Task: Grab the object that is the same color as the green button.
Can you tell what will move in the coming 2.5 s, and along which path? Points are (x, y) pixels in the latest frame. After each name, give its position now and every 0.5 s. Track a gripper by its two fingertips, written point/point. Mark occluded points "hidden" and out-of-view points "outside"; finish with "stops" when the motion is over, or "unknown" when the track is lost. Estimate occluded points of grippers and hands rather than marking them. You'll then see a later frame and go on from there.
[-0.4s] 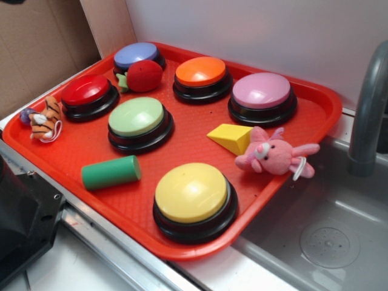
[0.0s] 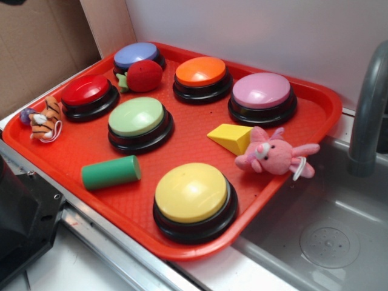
green cylinder block: (111, 173) (111, 173) (111, 173) (111, 173) (108, 158) (101, 120)
robot's right gripper: outside/(21, 2) (55, 67)/(75, 92) (88, 128)/(111, 159) (107, 161)/(128, 189) (107, 171)/(126, 195) (95, 140)/(118, 156)

